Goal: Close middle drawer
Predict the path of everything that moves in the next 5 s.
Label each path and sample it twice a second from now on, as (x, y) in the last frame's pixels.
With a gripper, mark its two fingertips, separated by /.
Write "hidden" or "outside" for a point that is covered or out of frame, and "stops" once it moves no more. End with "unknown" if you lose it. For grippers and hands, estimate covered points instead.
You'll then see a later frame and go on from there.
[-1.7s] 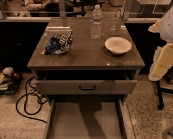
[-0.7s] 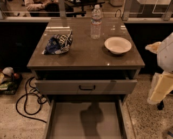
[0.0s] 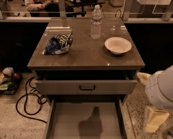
robot gripper: (138, 74)/(148, 131) (136, 78)/(148, 133) (129, 87)/(138, 137) (117, 100)/(124, 138) (108, 110)/(114, 138) (102, 117)/(108, 138) (99, 122)/(104, 138) (97, 127)/(101, 138) (98, 126)/(101, 138) (98, 126)/(99, 138) (94, 130)/(95, 138)

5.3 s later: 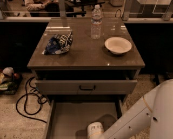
robot gripper: (92, 134)/(94, 138) (92, 137)/(93, 138) (92, 138)/(93, 138) (93, 138)/(93, 138) (94, 138)/(94, 138) stops

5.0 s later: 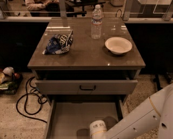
robot gripper: (94, 138)/(95, 138) (94, 134)/(95, 138) (97, 128)/(99, 138) (104, 123)/(106, 138) (107, 122)/(109, 138) (107, 134)/(109, 138) (108, 138)/(108, 138) (109, 138)/(110, 138) (111, 138)/(112, 138) (115, 138)/(116, 138) (114, 138)/(114, 138)

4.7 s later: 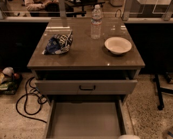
grey drawer with black handle: (86, 120) (86, 120) (86, 120) (86, 120) (86, 119) (86, 116) (86, 115) (86, 113) (86, 112) (86, 111) (86, 110)
robot gripper: (115, 138)/(116, 138) (113, 138)/(113, 138) (109, 138)/(110, 138) (105, 138)/(105, 138) (101, 138)/(101, 138) (98, 138)/(98, 138) (97, 135)/(98, 137) (97, 132)/(97, 135) (96, 130)/(97, 133) (96, 128)/(96, 131) (96, 127)/(96, 129)

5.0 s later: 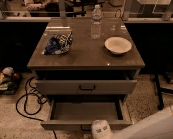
grey drawer with black handle: (86, 110) (86, 109) (86, 109) (86, 108) (86, 107) (86, 106) (87, 105) (87, 104) (86, 102) (86, 101) (87, 100)
robot gripper: (96, 127)/(96, 129) (95, 124)/(96, 127) (95, 121)/(96, 123) (95, 120)/(96, 122) (95, 119)/(95, 121) (94, 118)/(95, 120) (94, 117)/(94, 119) (94, 116)/(94, 118) (93, 113)/(93, 116) (92, 111)/(93, 113) (92, 109)/(93, 112)

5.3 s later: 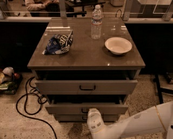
robot gripper: (92, 109)/(93, 111) (92, 108)/(93, 111) (92, 107)/(93, 110) (92, 106)/(93, 108) (92, 106)/(92, 108) (92, 106)/(92, 111) (92, 105)/(92, 117) (92, 105)/(92, 117) (92, 105)/(93, 113) (92, 106)/(93, 109) (92, 106)/(92, 108)

